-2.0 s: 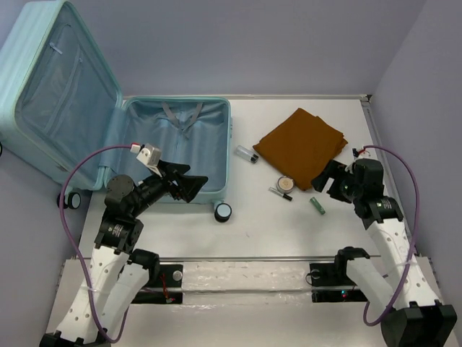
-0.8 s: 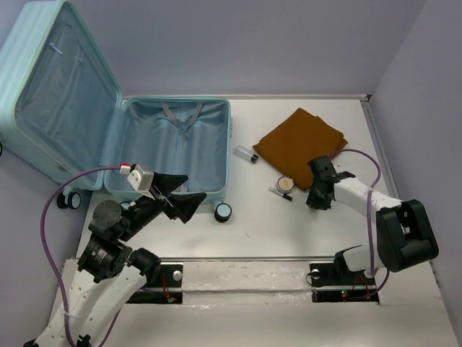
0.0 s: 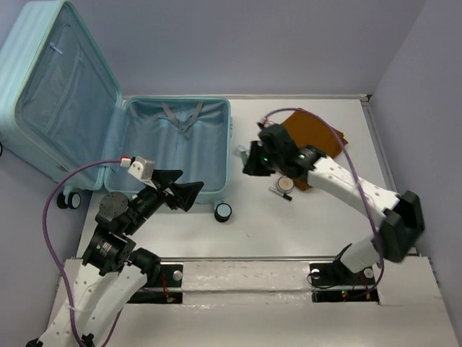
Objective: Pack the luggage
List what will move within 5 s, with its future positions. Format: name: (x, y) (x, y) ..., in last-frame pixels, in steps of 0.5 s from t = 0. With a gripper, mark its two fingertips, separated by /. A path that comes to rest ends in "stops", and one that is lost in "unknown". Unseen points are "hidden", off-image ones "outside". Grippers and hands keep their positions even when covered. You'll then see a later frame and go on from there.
small green tube: (245, 160) hidden (132, 173) stops
clear bottle with black cap: (246, 154) (246, 154) (246, 154) (245, 151) (246, 132) hidden hidden hidden hidden hidden hidden
round powder jar: (285, 185) (285, 185) (285, 185) (285, 185) (285, 185) (285, 185) (285, 185) (272, 175) (230, 151) (173, 168) (170, 168)
thin cosmetic tube with black cap: (280, 194) (280, 194) (280, 194) (280, 194) (280, 194) (280, 194) (280, 194) (281, 193) (283, 190) (285, 186) (286, 184)
robot's left gripper: (183, 169)/(204, 180) (176, 167)/(198, 173) (173, 166)/(196, 171) stops
robot's right gripper: (244, 170)/(248, 170) (218, 148)/(227, 145) (243, 155)/(257, 148) (244, 159)/(251, 155) (230, 130)/(239, 127) (246, 166)/(260, 162) (274, 183)/(294, 183) (277, 180)/(294, 182) (221, 147)/(238, 145) (184, 157)/(204, 151) (264, 157)/(279, 155)

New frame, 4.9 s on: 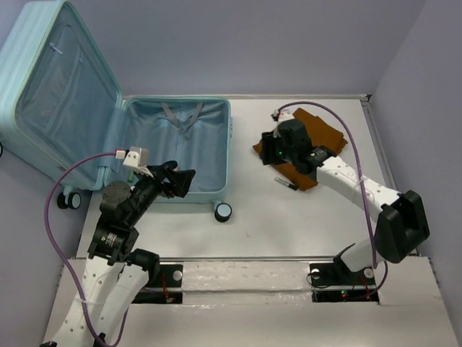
thin cosmetic tube with black cap: (286, 184) (286, 184) (276, 190) (197, 163) (136, 181) hidden hidden (136, 181) (136, 181) (136, 181) hidden
folded brown cloth: (301, 147) (301, 147) (301, 147) (301, 147) (301, 147) (298, 148) (296, 153) (303, 172) (305, 178) (307, 178) (279, 140)
robot's left gripper: (173, 164)/(195, 169) (173, 164)/(195, 168) (174, 164)/(196, 168) (172, 163)/(194, 167) (173, 164)/(195, 168) (176, 164)/(197, 168) (214, 171)/(232, 177) (276, 149)/(299, 158) (269, 159)/(287, 165) (290, 169)/(292, 169) (275, 136)/(278, 136)
robot's right gripper: (260, 156)/(274, 153) (273, 180)/(286, 176) (276, 179)/(278, 179) (201, 143)/(217, 140) (329, 152)/(346, 168) (320, 143)/(329, 158) (323, 161)/(324, 163) (332, 177)/(334, 179) (331, 178)/(333, 180) (333, 177)/(334, 179) (300, 137)/(302, 138)

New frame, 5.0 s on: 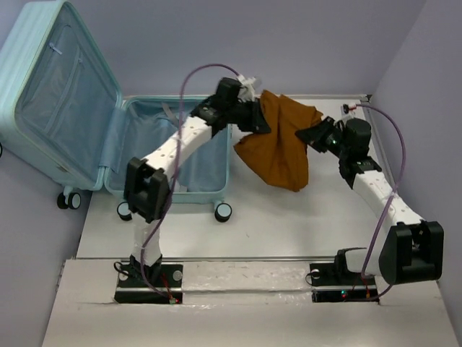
light blue suitcase: (112, 121) (112, 121) (112, 121) (112, 121) (112, 121) (131, 128) (188, 156) (217, 165) (218, 165) (217, 164) (211, 151)
folded brown cloth: (279, 140) (190, 155) (172, 158) (172, 158) (172, 158) (175, 156) hidden hidden hidden hidden hidden
robot's left gripper: (268, 130)/(270, 130) (134, 121)/(158, 109) (35, 193)/(55, 163) (56, 171)/(78, 151) (52, 175)/(58, 168) (113, 149)/(116, 147) (190, 159)/(227, 165) (146, 53)/(174, 45) (148, 88)/(165, 79) (166, 120)/(182, 113) (137, 177)/(153, 165)
robot's right gripper: (297, 132)/(298, 133) (196, 123)/(207, 126) (194, 127)/(210, 127) (210, 152)/(227, 149) (218, 170)/(230, 168) (227, 164)/(229, 164) (250, 167)/(252, 167) (284, 127)/(300, 130) (246, 217)/(246, 217) (260, 200)/(260, 199) (257, 117)/(270, 116)

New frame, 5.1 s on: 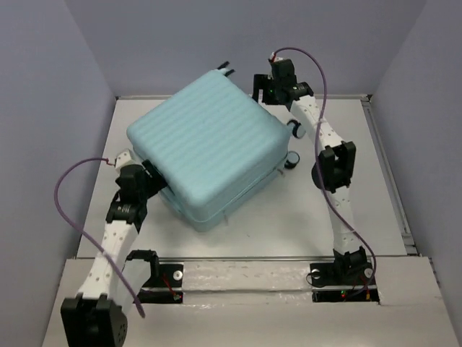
light blue suitcase: (210, 148) (223, 153) (230, 150) (225, 146) (216, 137) stops
robot's left gripper: (145, 186)/(162, 175) (176, 192)/(194, 186) (173, 165)/(179, 164) (187, 186)/(187, 186) (206, 197)/(207, 197) (218, 204)/(222, 204) (217, 204)/(225, 203) (218, 202)/(226, 201) (218, 200)/(226, 199) (218, 199)/(227, 198) (222, 197)/(230, 197)
robot's right gripper: (249, 101)/(268, 102) (242, 88)/(253, 87) (284, 138)/(285, 138) (278, 172)/(279, 172) (274, 166)/(280, 165) (267, 185)/(272, 179) (264, 183)/(265, 175) (263, 183)/(263, 178) (259, 186)/(259, 185) (257, 188)/(257, 187) (254, 190)/(254, 190)

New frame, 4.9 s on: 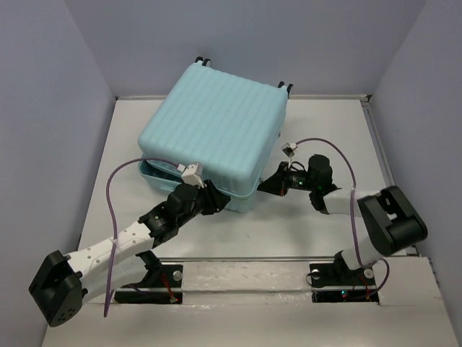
light blue suitcase: (214, 137) (222, 129) (221, 129) (221, 129) (223, 129) (230, 134) (242, 136) (247, 137) (246, 140) stops
robot's left gripper: (221, 197)/(229, 197) (238, 188)/(244, 188) (191, 154)/(214, 150) (131, 160)/(142, 148) (148, 160)/(152, 155) (164, 167)/(167, 164) (183, 181)/(187, 179) (196, 190)/(200, 189) (229, 205)/(233, 204) (202, 152)/(223, 150) (146, 107)/(163, 91)
robot's right gripper: (256, 186)/(256, 186) (249, 205)/(250, 205) (241, 203)/(242, 203) (243, 201)/(244, 201) (231, 195)/(231, 195) (186, 195)/(187, 194) (234, 168)/(255, 155) (293, 121)/(310, 129) (289, 102)/(301, 107) (283, 98)/(294, 102) (284, 95)/(299, 96)

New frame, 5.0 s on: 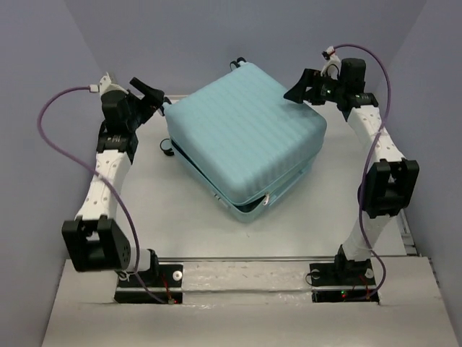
robot's left gripper: (147, 108)/(163, 92) (162, 113)/(170, 97) (171, 108)/(174, 91) (173, 102)/(172, 88) (171, 78)/(173, 62) (167, 119)/(170, 103) (169, 124)/(171, 109) (167, 124)/(171, 109) (146, 118)/(155, 106) (190, 182)/(194, 180) (214, 198)/(219, 196)
robot's right gripper: (284, 95)/(299, 96) (293, 103)/(309, 98) (281, 138)/(296, 131) (282, 151)/(297, 145) (287, 156)/(303, 155) (295, 172)/(302, 173) (277, 195)/(282, 193) (268, 197)/(273, 194) (269, 202)/(273, 198) (269, 200)/(272, 197) (266, 197)/(267, 197)

